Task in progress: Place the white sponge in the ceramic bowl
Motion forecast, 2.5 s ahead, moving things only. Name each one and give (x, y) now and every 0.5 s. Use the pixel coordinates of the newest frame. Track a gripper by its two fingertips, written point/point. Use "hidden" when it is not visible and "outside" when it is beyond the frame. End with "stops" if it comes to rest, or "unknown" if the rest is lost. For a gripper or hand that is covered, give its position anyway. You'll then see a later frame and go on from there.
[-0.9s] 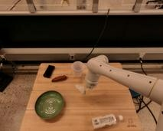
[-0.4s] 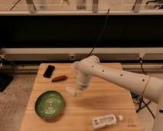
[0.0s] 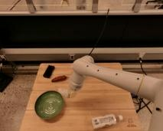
white sponge: (64, 93) (56, 95) (47, 99) (39, 104) (37, 105) (40, 104)
robot's right gripper: (70, 97)/(69, 96) (62, 99)/(61, 98) (54, 103)/(53, 102) (45, 108)/(45, 107) (43, 112)/(41, 106) (49, 114)/(44, 100)

